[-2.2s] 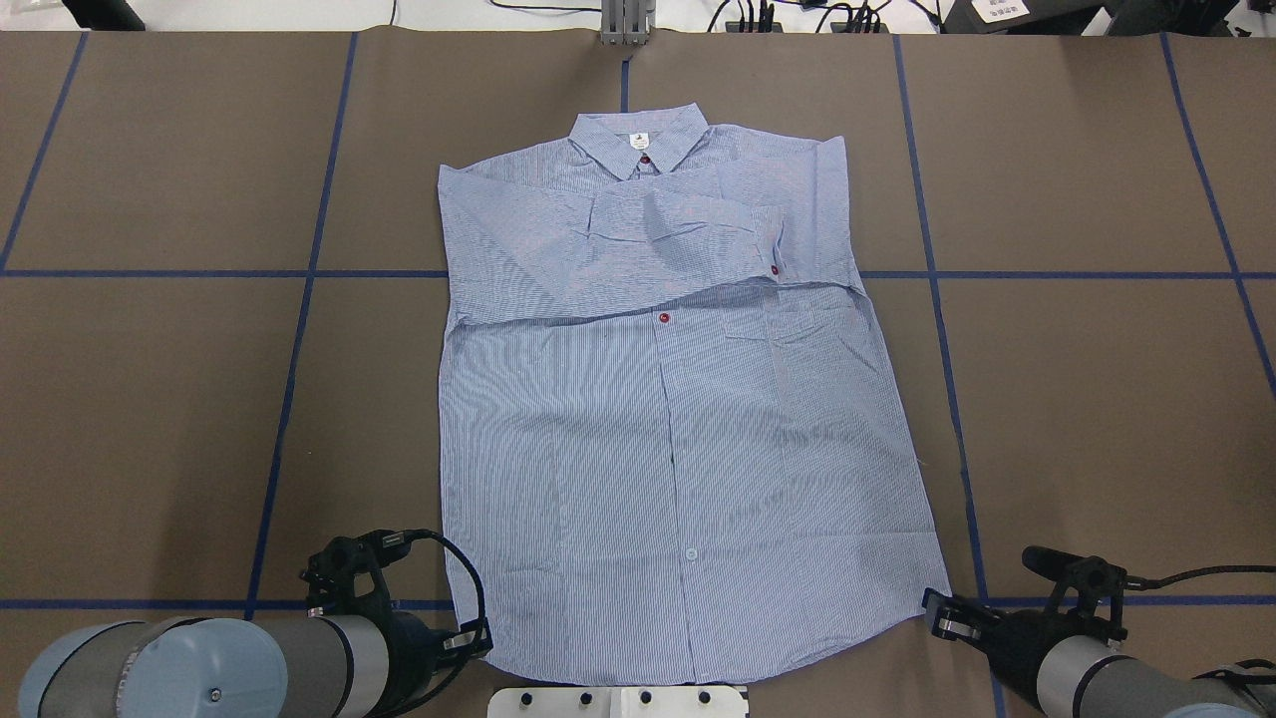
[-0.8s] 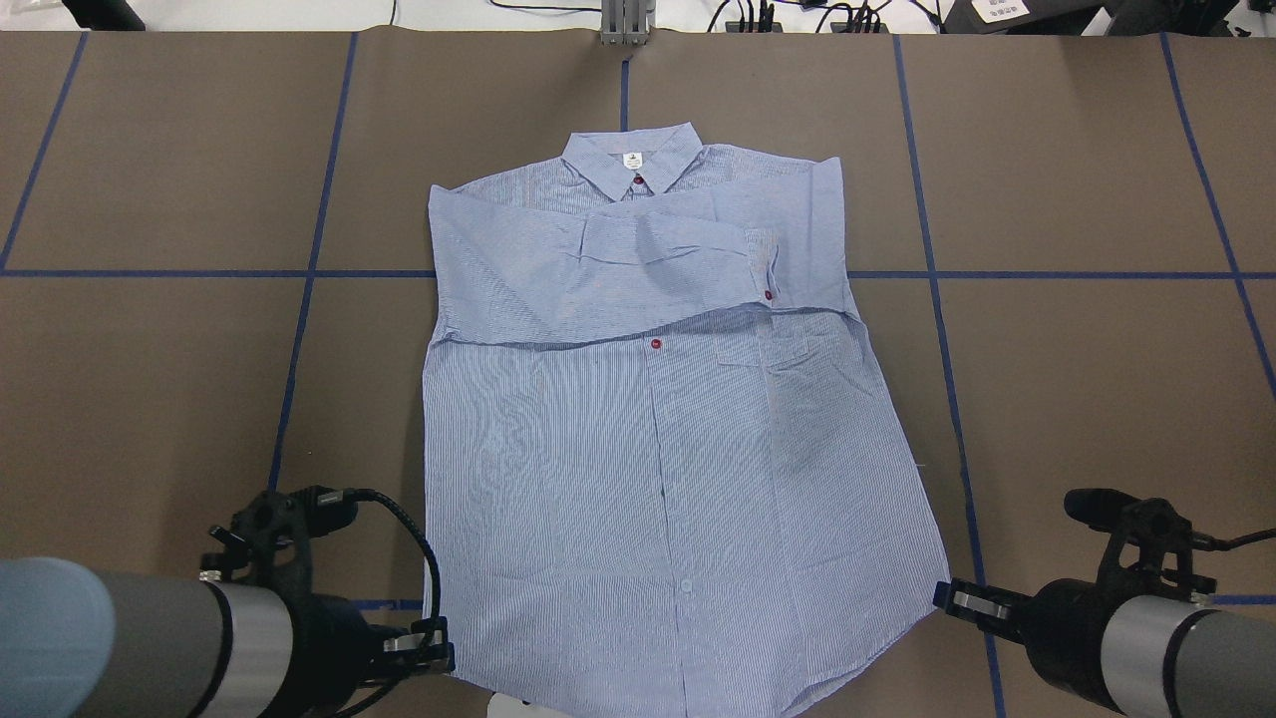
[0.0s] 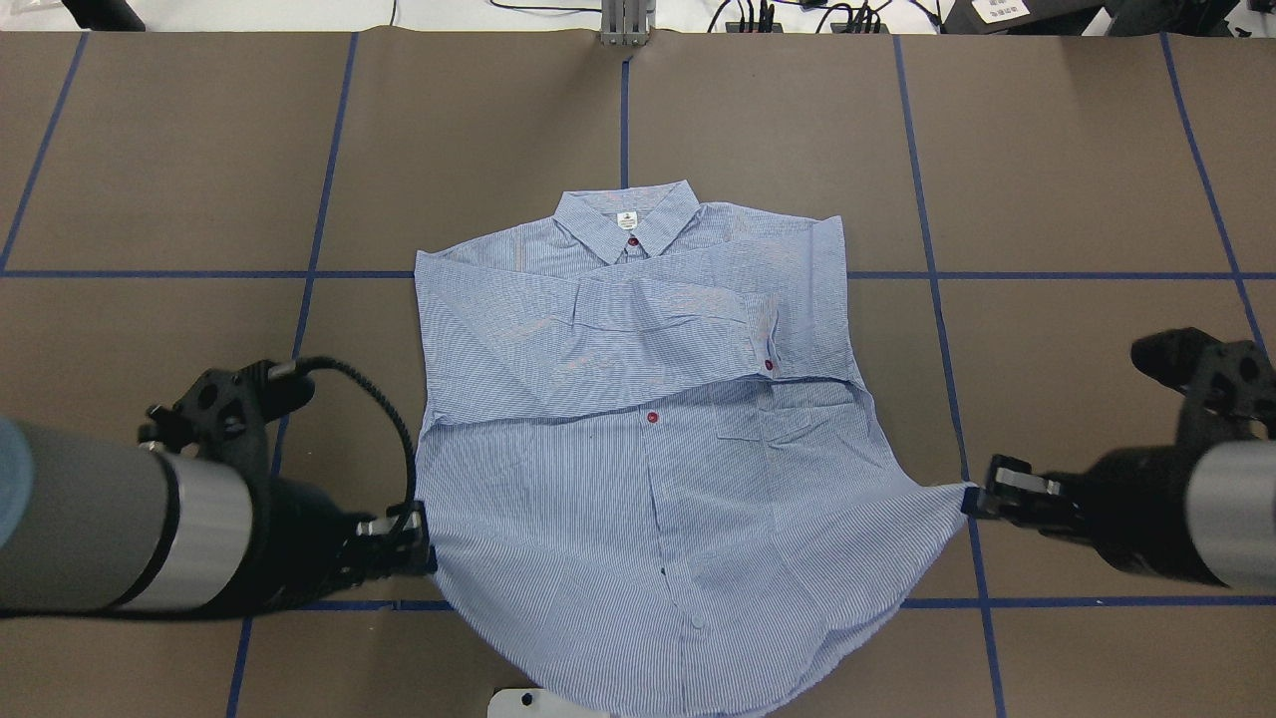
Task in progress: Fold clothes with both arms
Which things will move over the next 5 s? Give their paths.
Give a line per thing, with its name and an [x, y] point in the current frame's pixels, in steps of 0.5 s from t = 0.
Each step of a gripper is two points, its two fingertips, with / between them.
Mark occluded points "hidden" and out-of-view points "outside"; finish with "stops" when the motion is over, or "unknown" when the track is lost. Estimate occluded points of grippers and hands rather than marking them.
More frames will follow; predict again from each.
light blue striped shirt: [654, 451] [649, 368] [646, 342] [646, 335] stops
robot's left gripper: [423, 570]/[425, 570] [429, 368]/[431, 367] [409, 258]/[411, 257] [432, 221]/[434, 220] [441, 232]/[443, 231] [438, 236]/[441, 235] [418, 236]/[463, 233] [378, 275]/[447, 271] [386, 381]/[446, 375] [407, 419]/[462, 413] [430, 438]/[464, 435]
robot's right gripper: [971, 511]/[973, 512] [887, 341]/[888, 342] [880, 220]/[881, 220] [862, 189]/[863, 190] [843, 210]/[844, 210] [849, 212]/[853, 213] [832, 203]/[872, 212] [827, 206]/[899, 220] stops

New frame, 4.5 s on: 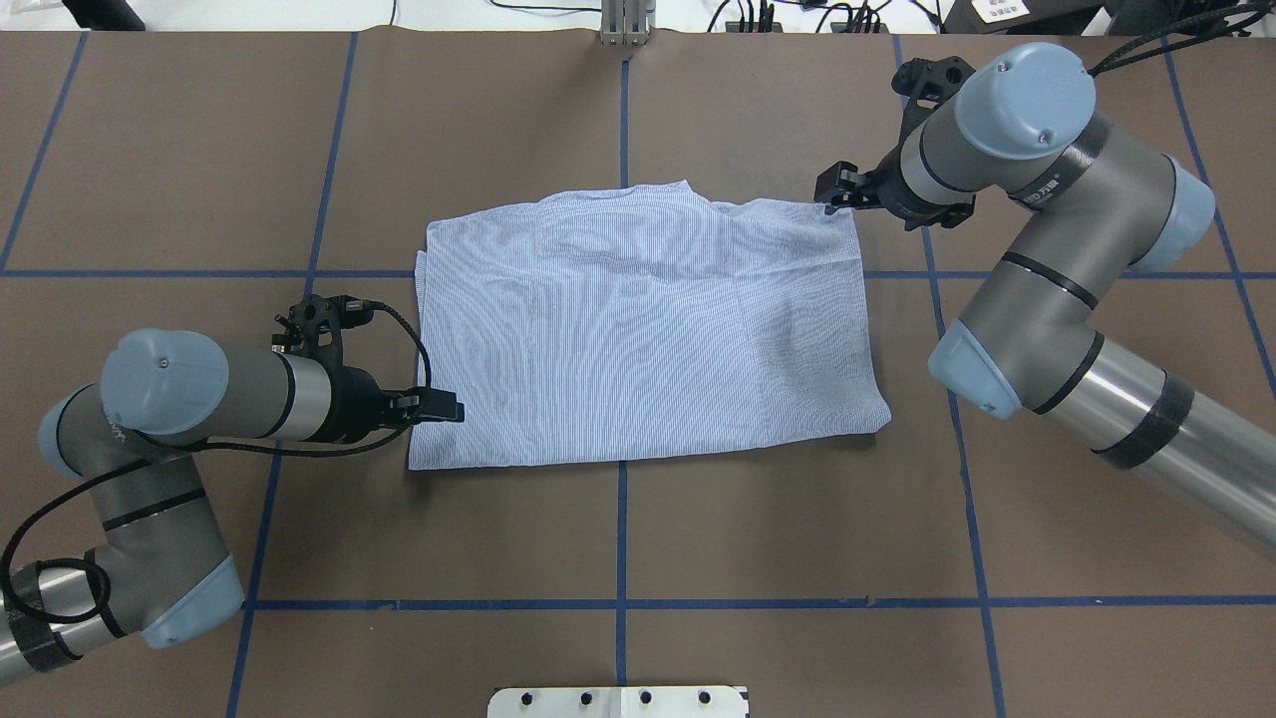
light blue striped shirt: [646, 331] [646, 331] [645, 331] [636, 335] [603, 333] [579, 307] [555, 274] [548, 265] stops
robot's left gripper: [407, 419]/[462, 413] [430, 438]/[464, 435] [428, 445]/[460, 442] [420, 451]/[421, 451] [363, 407]/[364, 407] [353, 247]/[354, 247] [376, 129]/[378, 130] [336, 117]/[377, 124] [323, 167]/[389, 166] [361, 247]/[427, 238] [365, 257]/[430, 246]
robot's right gripper: [828, 209]/[901, 224] [824, 211]/[897, 226] [821, 211]/[894, 226] [818, 214]/[891, 228] [815, 218]/[888, 232] [810, 220]/[883, 234] [804, 222]/[877, 236] [776, 243]/[848, 261] [729, 290]/[796, 320] [699, 337]/[757, 372] [690, 378]/[735, 411]

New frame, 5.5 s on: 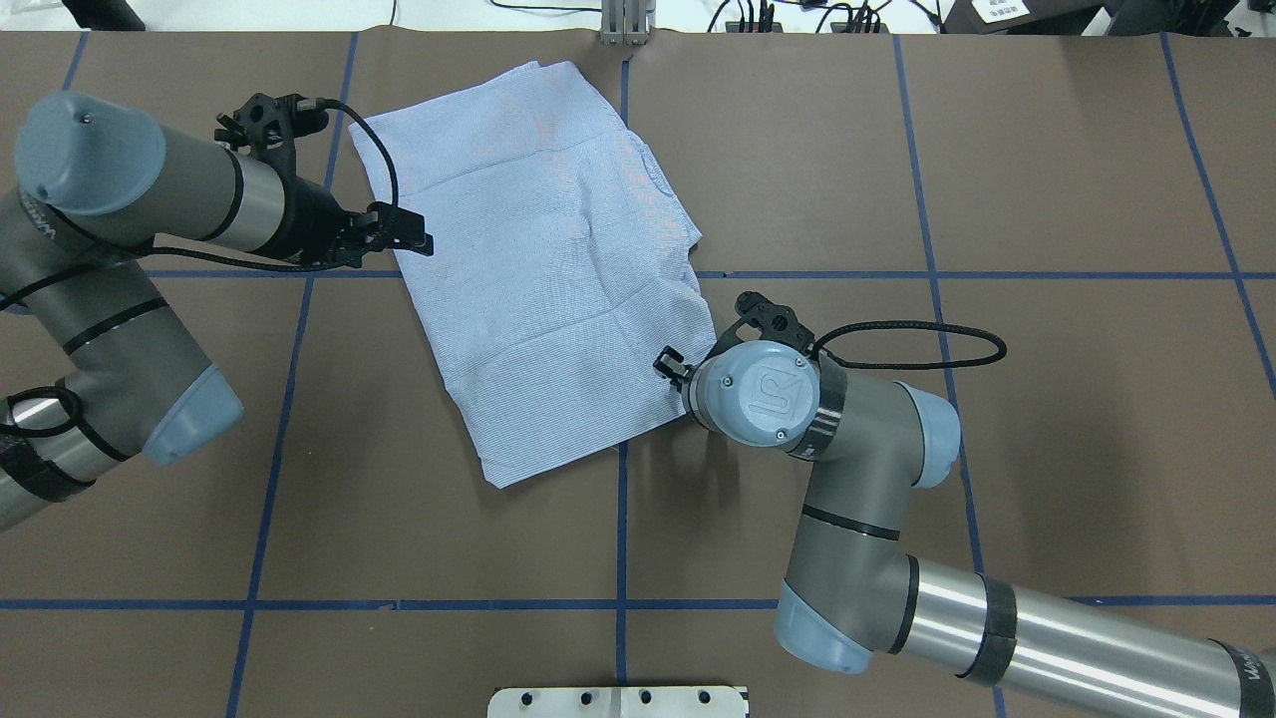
light blue striped shirt: [548, 265] [548, 265] [548, 265] [548, 265] [548, 265] [565, 315] [574, 335] stops
robot's left gripper: [365, 257]/[430, 247] [365, 258]/[430, 247] [364, 258]/[429, 247] [365, 258]/[430, 248] [366, 259]/[431, 249] [368, 263]/[433, 254] [380, 276]/[445, 267] [427, 342]/[493, 330] [416, 460]/[483, 437] [431, 515]/[493, 477] [442, 553]/[504, 517]
robot's right gripper: [677, 382]/[719, 412] [674, 379]/[708, 404] [675, 378]/[709, 402] [683, 384]/[695, 392] [694, 381]/[695, 382] [688, 447]/[689, 448] [681, 473]/[693, 480] [697, 402]/[770, 427] [732, 380]/[811, 399] [744, 378]/[821, 396] [745, 377]/[822, 395]

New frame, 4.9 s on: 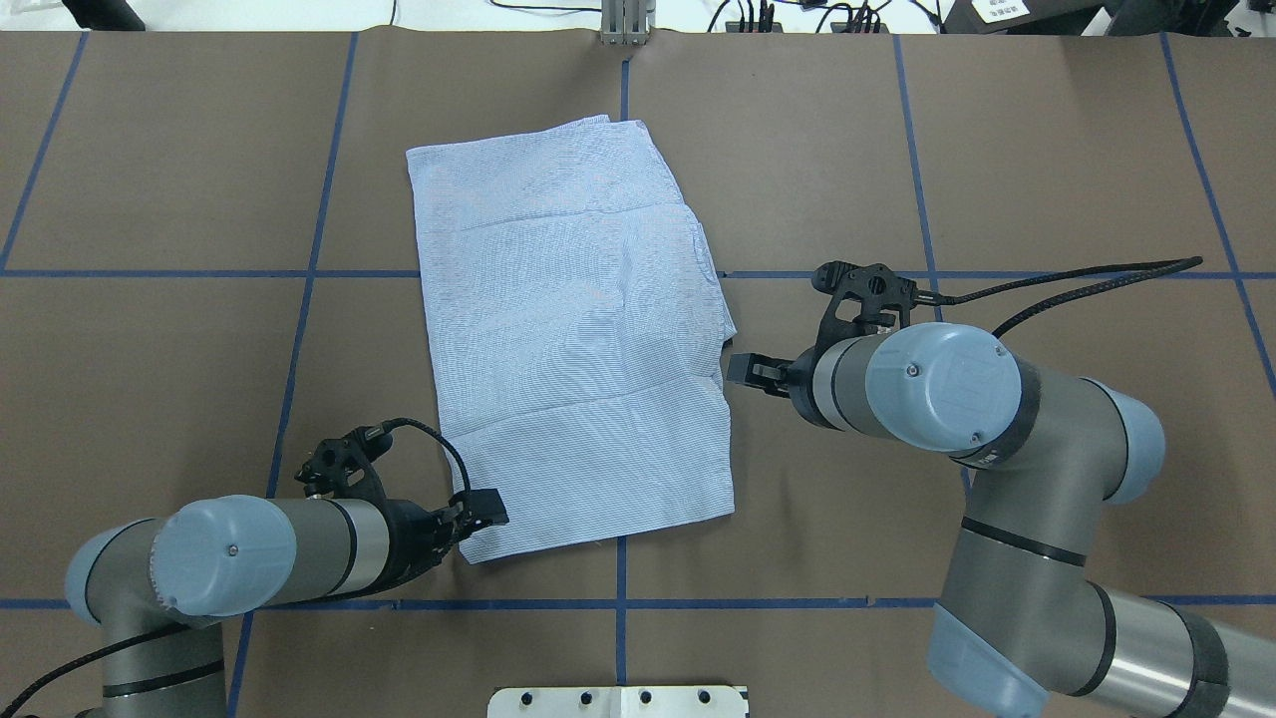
robot's left gripper: [440, 549]/[502, 513] [466, 556]/[508, 532] [473, 556]/[510, 535] [478, 542]/[503, 527] [493, 524]/[494, 524] stops
robot's right gripper: [745, 377]/[822, 395] [744, 377]/[821, 396] [744, 377]/[821, 396] [744, 378]/[821, 396] [741, 385]/[817, 405] [713, 438]/[782, 474] [690, 453]/[747, 498] [678, 452]/[728, 498] [674, 461]/[724, 506] [675, 468]/[725, 513] [674, 473]/[722, 515]

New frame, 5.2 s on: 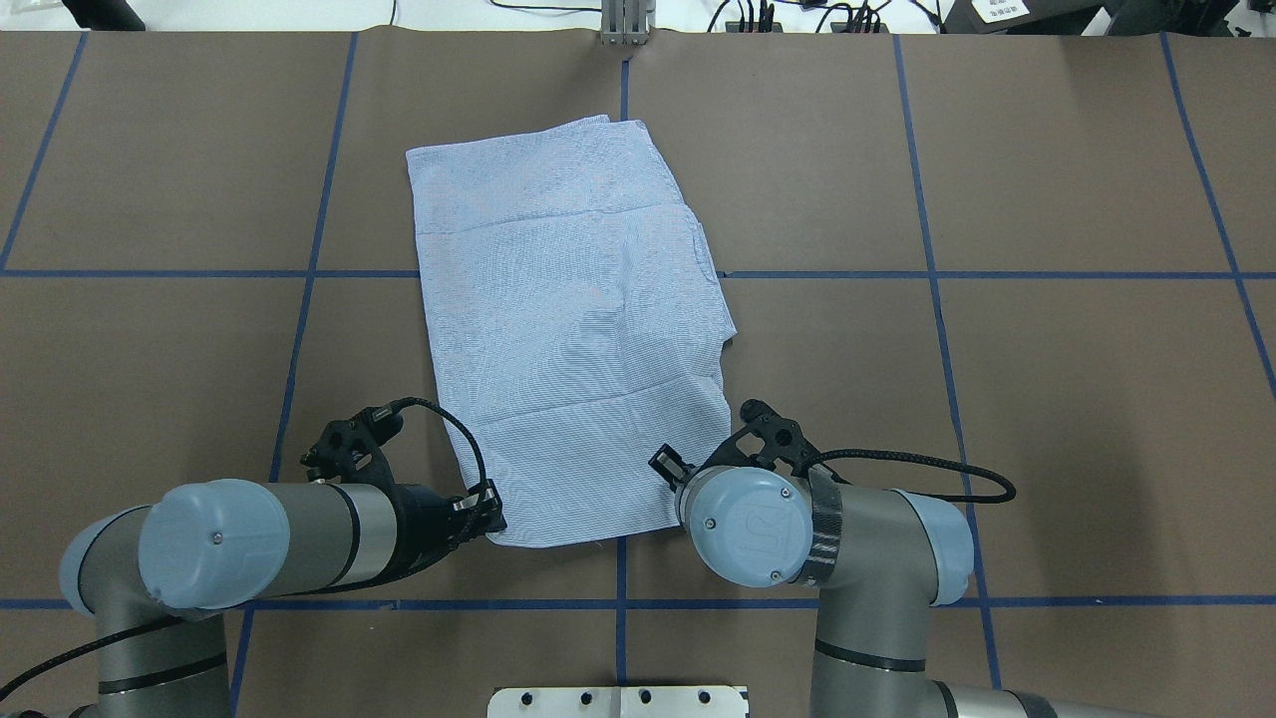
light blue striped shirt: [574, 335] [574, 335] [574, 335] [572, 333] [583, 371] [585, 381] [586, 387] [584, 388] [570, 358] stops
robot's left gripper: [499, 519]/[500, 519] [499, 519]/[500, 519] [499, 519]/[500, 518] [503, 519]/[504, 518] [516, 537]/[518, 536] [507, 573]/[509, 572] [504, 462]/[506, 461] [457, 334]/[459, 333] [463, 285]/[465, 284] [460, 271]/[462, 271] [458, 265]/[461, 264]
robot's right gripper: [673, 475]/[720, 516] [673, 480]/[712, 515] [678, 490]/[691, 501] [684, 478]/[685, 479] [710, 489]/[711, 490] [739, 559]/[740, 560] [701, 464]/[702, 465] [665, 351]/[666, 351] [639, 295]/[640, 296] [641, 269]/[642, 270] [645, 260]/[648, 262]

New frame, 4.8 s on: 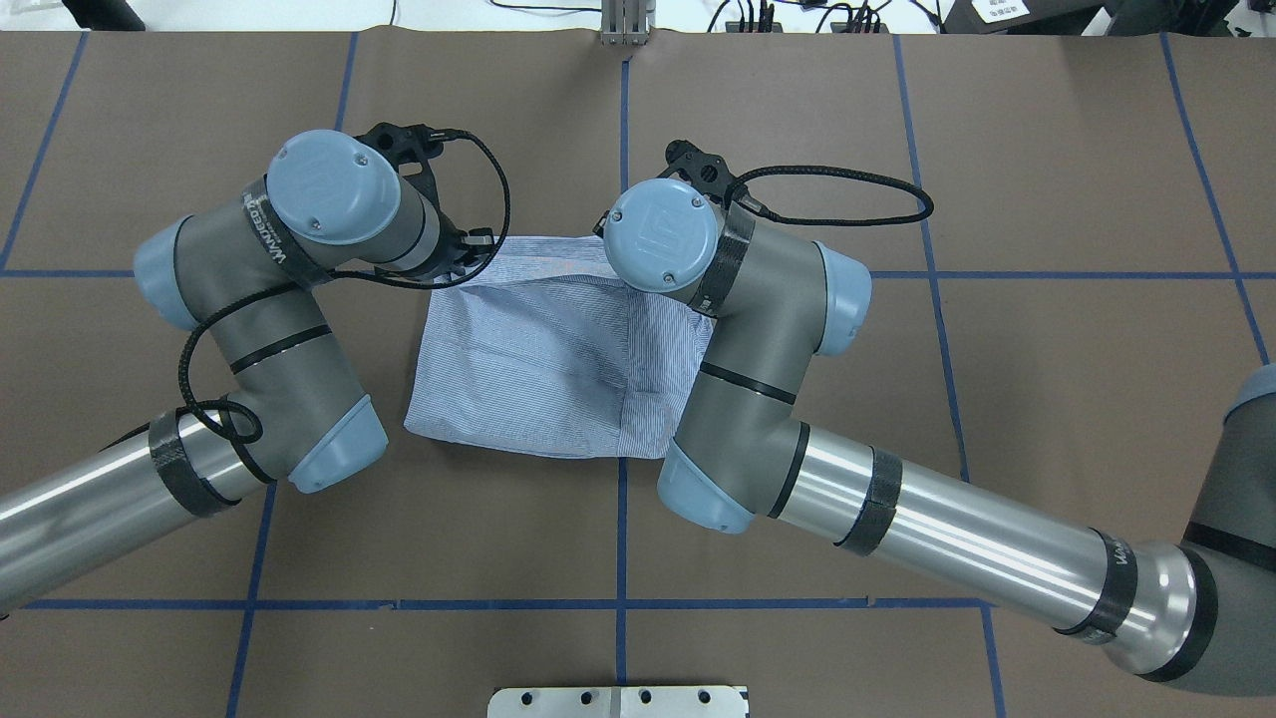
robot's left gripper: [456, 266]/[459, 266] [437, 255]/[479, 248] [373, 239]/[447, 240] [245, 225]/[318, 241] outside/[67, 224] outside outside outside outside outside outside
robot's right gripper: [646, 263]/[647, 263] [627, 235]/[662, 255] [600, 235]/[667, 270] [641, 242]/[718, 263] [869, 211]/[958, 212] [1161, 213]/[1252, 193] outside outside outside outside outside

